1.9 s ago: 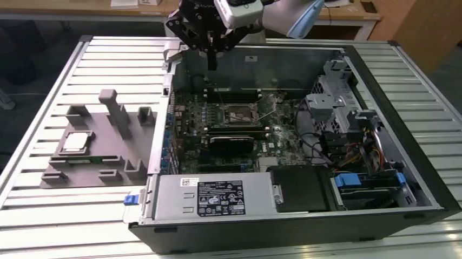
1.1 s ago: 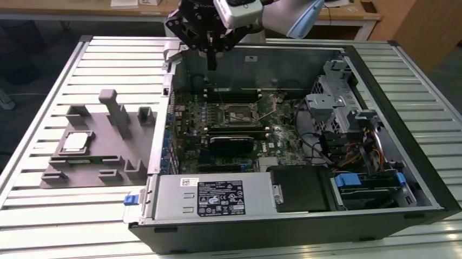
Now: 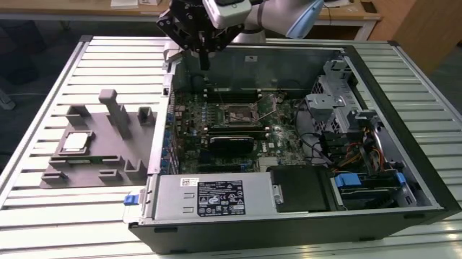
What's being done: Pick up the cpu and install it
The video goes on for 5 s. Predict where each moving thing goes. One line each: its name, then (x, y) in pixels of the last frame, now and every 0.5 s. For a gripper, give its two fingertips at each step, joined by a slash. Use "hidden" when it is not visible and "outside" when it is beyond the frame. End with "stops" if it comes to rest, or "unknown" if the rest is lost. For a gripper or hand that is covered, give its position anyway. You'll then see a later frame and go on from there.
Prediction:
gripper: (206, 68)/(206, 68) (201, 68)/(201, 68) (197, 68)/(196, 67) (193, 67)/(193, 67) (189, 67)/(189, 67) (185, 67)/(185, 67) (182, 67)/(182, 67) (179, 67)/(178, 67) (176, 67)/(175, 67) (173, 66)/(173, 66) (170, 66)/(170, 66)

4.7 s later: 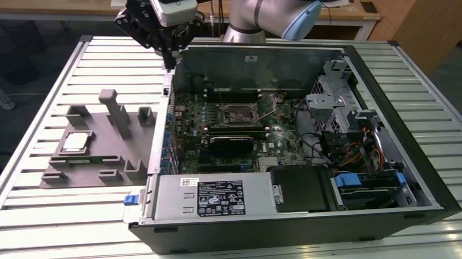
gripper: (172, 66)/(172, 66) (170, 66)/(169, 66) (167, 65)/(167, 65) (165, 64)/(165, 64) (163, 64)/(163, 64) (161, 63)/(161, 63) (159, 63)/(159, 63) (157, 62)/(157, 62) (155, 62)/(154, 62) (151, 63)/(151, 63) (148, 63)/(147, 63)

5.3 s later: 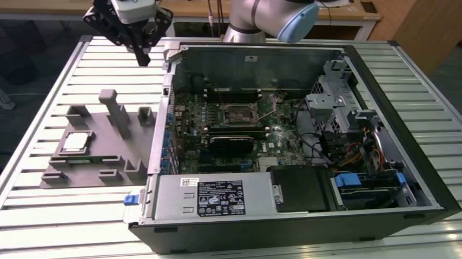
gripper: (146, 63)/(145, 63) (142, 64)/(142, 64) (139, 64)/(138, 64) (135, 65)/(135, 65) (131, 65)/(131, 65) (128, 65)/(127, 65) (124, 66)/(124, 66) (121, 66)/(120, 66) (117, 67)/(117, 67) (114, 67)/(114, 67) (111, 68)/(111, 68)

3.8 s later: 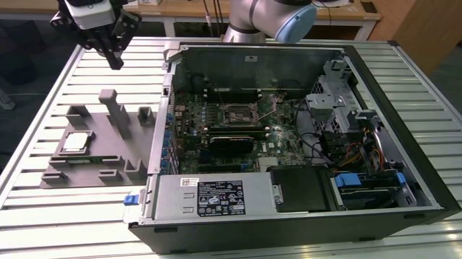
gripper: (119, 67)/(118, 67) (116, 67)/(115, 67) (112, 68)/(112, 68) (109, 69)/(109, 69) (106, 70)/(105, 70) (103, 70)/(102, 70) (100, 71)/(99, 71) (97, 72)/(96, 72) (94, 73)/(93, 73) (91, 74)/(91, 74) (88, 75)/(88, 75)

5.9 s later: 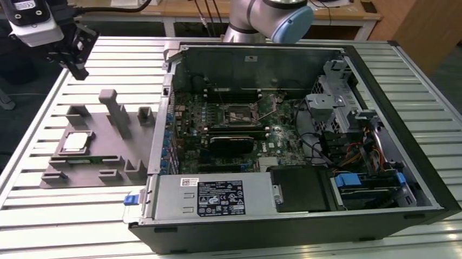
gripper: (84, 77)/(84, 77) (81, 78)/(81, 78) (79, 79)/(79, 79) (76, 81)/(76, 81) (75, 83)/(75, 83) (75, 85)/(75, 85) (76, 87)/(75, 87) (76, 89)/(75, 89) (75, 90)/(75, 90) (75, 92)/(75, 92) (75, 94)/(75, 94)

